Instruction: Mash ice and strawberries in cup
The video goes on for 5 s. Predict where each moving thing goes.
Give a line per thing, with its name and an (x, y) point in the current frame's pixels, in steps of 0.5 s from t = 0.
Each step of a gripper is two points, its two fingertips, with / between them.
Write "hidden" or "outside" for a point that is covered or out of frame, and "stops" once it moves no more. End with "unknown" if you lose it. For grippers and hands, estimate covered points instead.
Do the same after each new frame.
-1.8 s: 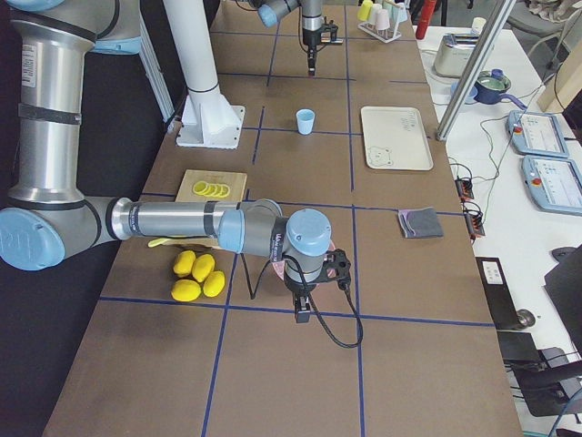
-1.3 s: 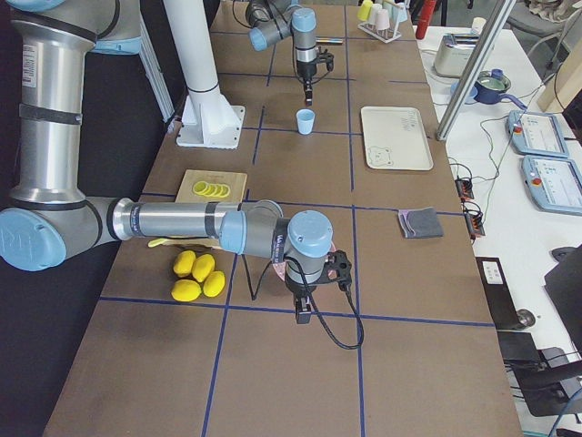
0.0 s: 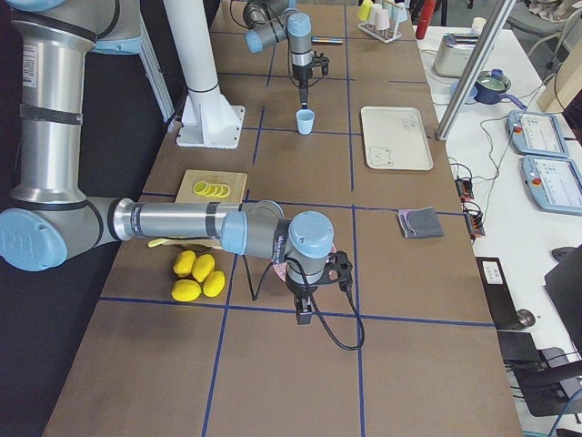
metal muddler with black tip: (325, 41) (325, 41) (325, 41) (325, 41) (325, 41) (325, 41) (325, 41) (325, 41) (327, 40) (336, 42) (346, 44)
robot's left gripper: (303, 97)/(302, 108) (329, 62)/(324, 72) (344, 25)/(338, 34) (338, 19)/(333, 26) (337, 25)/(334, 32) (336, 30)/(334, 38) (331, 37)/(329, 45) (329, 40)/(327, 47) (329, 44)/(328, 47) (340, 43)/(339, 45) (358, 44)/(355, 45)

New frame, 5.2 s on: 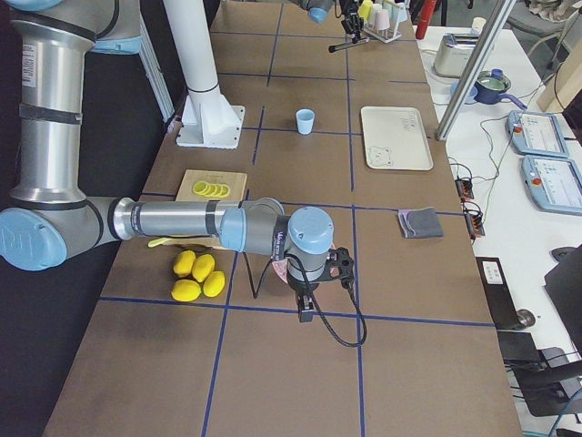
metal muddler with black tip: (349, 45) (334, 62) (322, 76) (318, 84) (313, 92) (307, 96) (306, 102) (307, 103) (310, 94) (314, 86) (312, 80)
robot's left gripper: (356, 47)/(352, 47) (342, 60)/(337, 60) (324, 69)/(317, 70) (321, 77)/(314, 78) (314, 85)/(308, 86) (309, 89)/(303, 90) (307, 95)/(301, 96) (306, 97)/(299, 99) (310, 89)/(304, 90) (318, 81)/(312, 82) (320, 79)/(315, 80)

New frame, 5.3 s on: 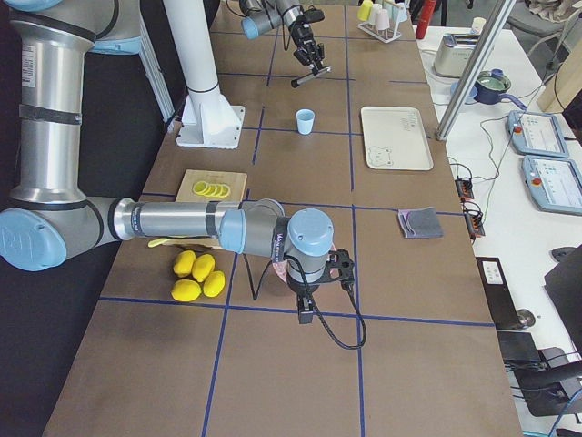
metal muddler with black tip: (311, 76) (319, 59) (327, 44) (333, 35) (334, 29) (326, 30) (323, 33) (321, 36) (320, 38) stops
robot's left gripper: (320, 74)/(316, 76) (328, 64)/(324, 68) (338, 44)/(336, 48) (344, 34)/(344, 37) (335, 32)/(334, 35) (328, 35)/(327, 38) (327, 37)/(327, 39) (325, 39)/(325, 42) (324, 40)/(323, 45) (324, 33)/(321, 38) (329, 3)/(325, 10)

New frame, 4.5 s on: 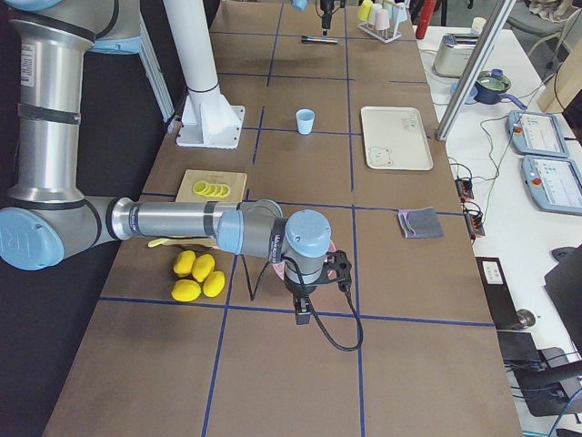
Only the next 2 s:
robot's left gripper: (323, 34)/(320, 40) (329, 6)/(325, 12) outside stops

